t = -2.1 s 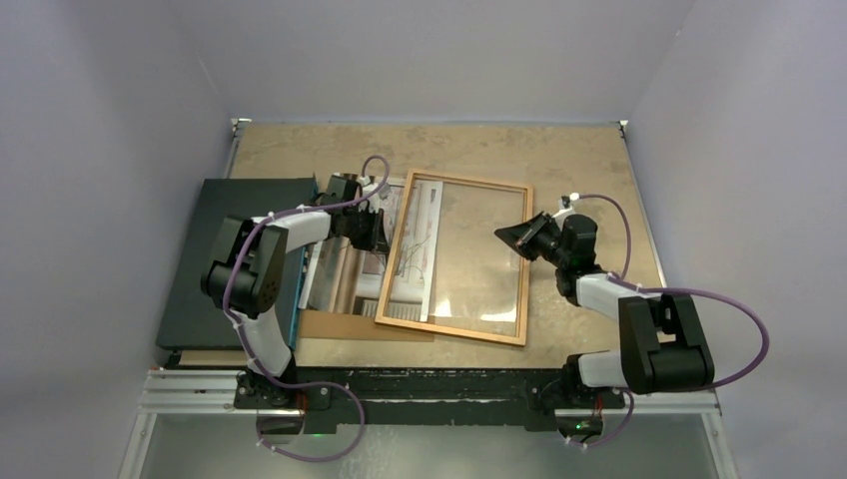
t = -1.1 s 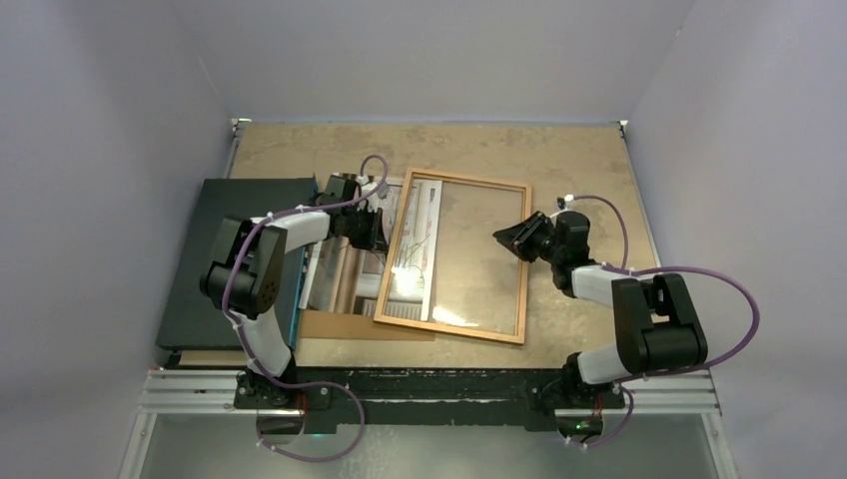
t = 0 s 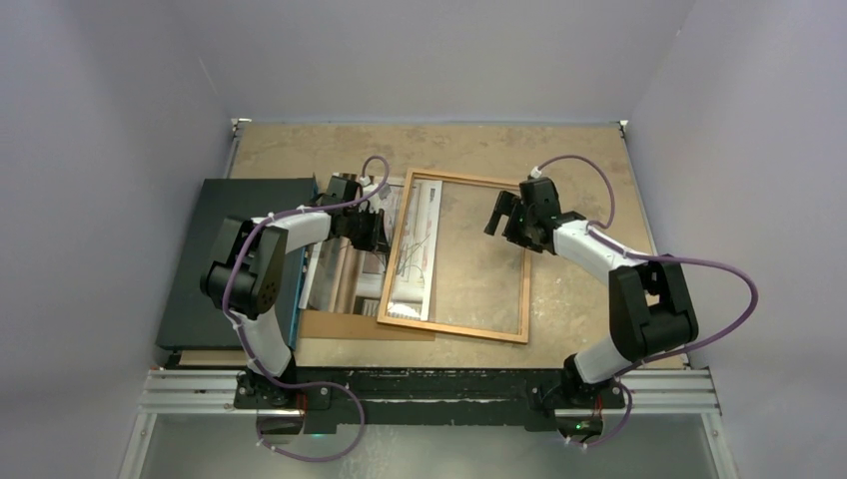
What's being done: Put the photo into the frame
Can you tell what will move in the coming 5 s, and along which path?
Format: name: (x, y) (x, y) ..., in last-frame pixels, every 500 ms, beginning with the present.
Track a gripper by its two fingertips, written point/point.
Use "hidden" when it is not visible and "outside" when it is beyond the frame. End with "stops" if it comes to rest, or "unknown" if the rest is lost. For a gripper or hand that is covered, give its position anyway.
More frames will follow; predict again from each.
wooden picture frame: (462, 251) (462, 251) (464, 251) (477, 249) (490, 246) (507, 241) (505, 241) (504, 241) (514, 240) (526, 238) (534, 238)
clear glass pane: (462, 251) (462, 251) (464, 251) (477, 249) (490, 246) (507, 241) (505, 241) (504, 241) (514, 240) (526, 238) (534, 238)
photo of a potted plant: (375, 246) (375, 246) (375, 246) (381, 244) (386, 242) (395, 239) stops
brown backing board: (372, 262) (372, 262) (373, 262) (379, 260) (384, 258) (396, 256) stops
robot's left gripper: (390, 252)/(391, 252) (390, 252)/(391, 252) (390, 253)/(391, 253) (397, 254)/(398, 255) (418, 248)/(419, 248) (438, 245)/(439, 245) (402, 214)/(403, 214) (379, 242)/(379, 243) (370, 243)/(371, 243) stops
robot's right gripper: (487, 230)/(519, 242) (494, 229)/(529, 238) (499, 232)/(533, 241) (508, 228)/(537, 241) (528, 221)/(555, 237) (546, 207)/(572, 224) (531, 193)/(562, 209) (426, 211)/(455, 212) (403, 245)/(430, 245) (431, 234)/(458, 238) (438, 231)/(466, 237)

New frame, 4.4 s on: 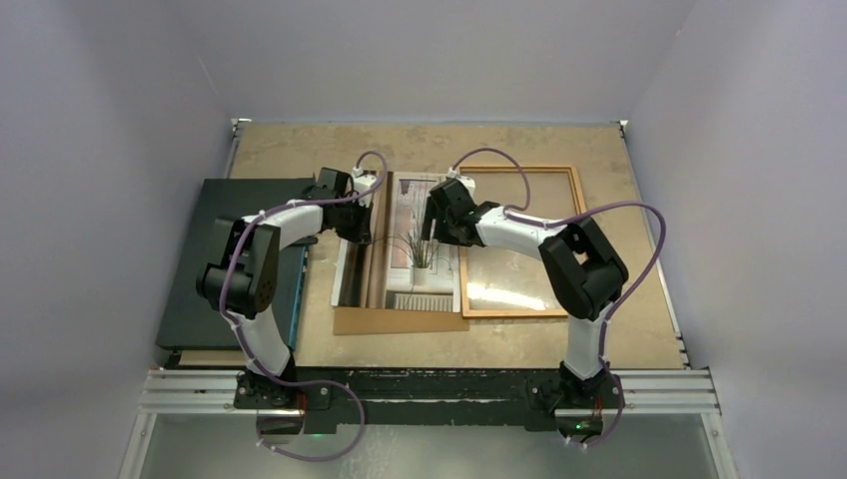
photo of a potted plant: (398, 239) (398, 239) (398, 239) (396, 238) (396, 238) (396, 240) (394, 243) (385, 241) (387, 241) (389, 256) (391, 256)
robot's left gripper: (368, 240)/(369, 240) (368, 239)/(369, 239) (339, 211)/(349, 214) (322, 229)/(329, 232) (331, 227)/(335, 229) (336, 227)/(338, 228) (335, 228)/(337, 228) (338, 228)/(340, 228) stops
robot's right gripper: (427, 235)/(454, 238) (438, 232)/(466, 237) (434, 228)/(461, 234) (430, 226)/(457, 233) (429, 224)/(455, 232) (429, 231)/(456, 236) (425, 239)/(455, 239) (410, 245)/(441, 239) (413, 246)/(444, 246) (420, 242)/(437, 252) (423, 240)/(431, 245)

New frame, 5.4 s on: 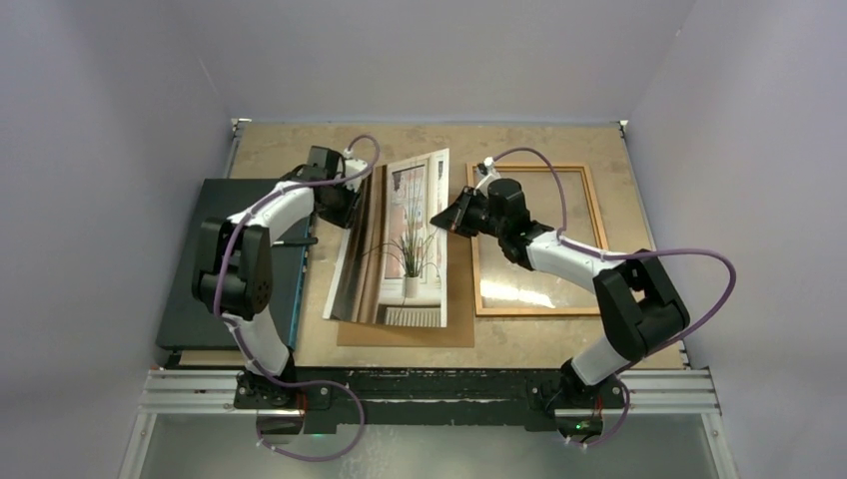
photo of a potted plant: (393, 239) (460, 159) (565, 138) (523, 215) (523, 235) (530, 234) (537, 233) (539, 233) stops
robot's left gripper: (344, 221)/(353, 225) (343, 182)/(356, 188) (344, 190)/(355, 196) (344, 197)/(354, 203) (343, 203)/(354, 209) (344, 205)/(354, 210) (345, 209)/(355, 213) stops
robot's right gripper: (433, 220)/(433, 220) (483, 146)/(483, 146) (551, 119)/(551, 119) (488, 207)/(488, 207) (481, 213)/(481, 213) (495, 208)/(495, 208) (507, 201)/(507, 201) (513, 199)/(513, 199) (514, 202)/(514, 202) (500, 211)/(500, 211) (510, 205)/(510, 205)

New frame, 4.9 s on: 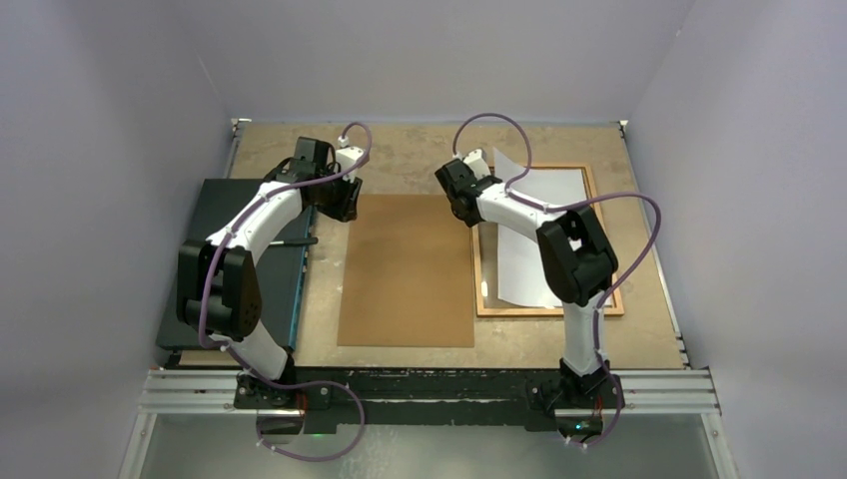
brown backing board: (408, 269) (408, 269) (408, 269) (408, 269) (408, 269) (408, 269) (408, 268) (408, 266) (409, 264) (412, 262) (430, 260)
robot's left gripper: (347, 212)/(356, 217) (347, 213)/(356, 217) (347, 213)/(356, 218) (347, 214)/(356, 218) (345, 214)/(353, 218) (328, 248)/(336, 253) (327, 250)/(335, 256) (339, 245)/(345, 251) (339, 241)/(345, 246) (351, 236)/(357, 241) (374, 236)/(379, 241)
robot's right gripper: (508, 206)/(508, 206) (511, 205)/(514, 204) (487, 217)/(515, 207) (468, 212)/(499, 206) (447, 235)/(472, 235) (436, 247)/(467, 249) (443, 257)/(476, 260) (437, 251)/(469, 257) (432, 245)/(463, 255) (446, 237)/(473, 252) (474, 235)/(498, 253)

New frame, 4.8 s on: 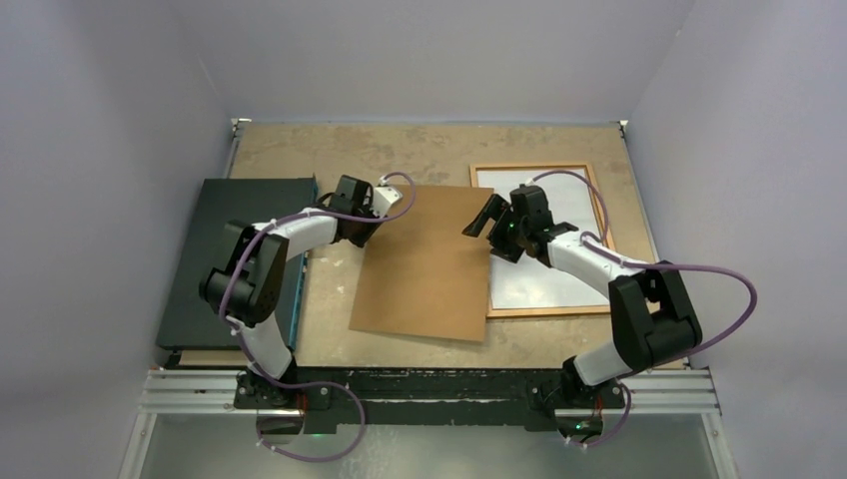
brown backing board: (426, 259) (435, 262) (443, 265) (442, 260) (444, 247) (447, 226) (549, 165) (599, 153) (619, 155) (626, 157) (629, 157)
robot's left gripper: (365, 236)/(370, 241) (374, 236)/(382, 244) (368, 246)/(377, 255) (374, 246)/(382, 253) (379, 244)/(386, 251) (376, 241)/(388, 251) (397, 218)/(414, 228) (464, 229)/(479, 237) (474, 228)/(490, 235) (474, 225)/(487, 232) (467, 225)/(477, 230)
robot's right gripper: (463, 232)/(488, 250) (478, 236)/(503, 252) (482, 242)/(508, 257) (479, 233)/(500, 245) (468, 223)/(480, 230) (477, 209)/(477, 209) (578, 151)/(578, 151) (629, 151)/(629, 151) (636, 158)/(636, 158) (642, 159)/(642, 159) (645, 160)/(645, 160)

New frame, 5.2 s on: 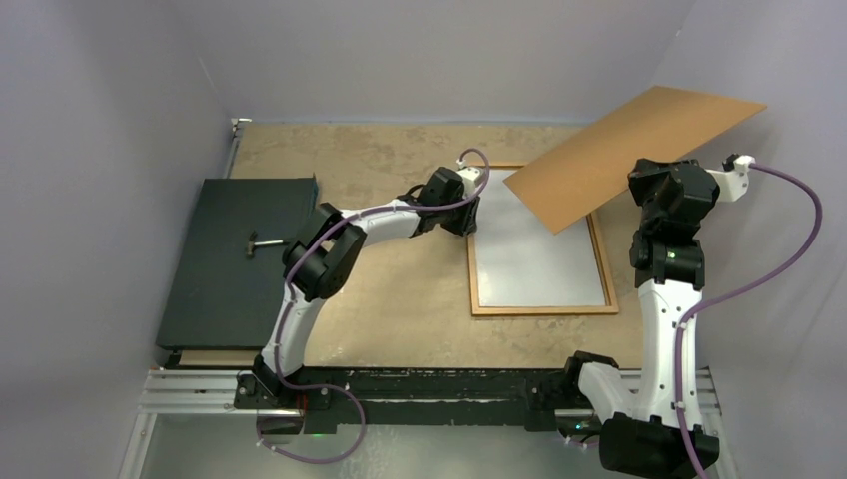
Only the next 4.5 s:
wooden picture frame: (536, 237) (480, 235) (458, 238) stops
photo of a potted plant: (536, 237) (479, 235) (457, 238) stops
brown backing board: (629, 157) (601, 157) (557, 161) (500, 144) (474, 135) (455, 137) (435, 150) (423, 159) stops
robot's left gripper: (465, 224)/(473, 228) (412, 215)/(419, 218) (377, 227)/(395, 232) (377, 164)/(401, 194) (408, 181)/(417, 224) (418, 171)/(421, 183) (414, 178)/(415, 180) (402, 183)/(402, 184) (391, 183)/(392, 184) (390, 187)/(390, 188)
robot's right gripper: (645, 160)/(645, 160) (628, 159)/(628, 159) (587, 158)/(587, 158) (531, 132)/(531, 132) (514, 123)/(514, 123) (499, 130)/(499, 130) (474, 139)/(488, 163) (493, 186)/(521, 167) (483, 211)/(501, 172) (478, 184)/(494, 150)

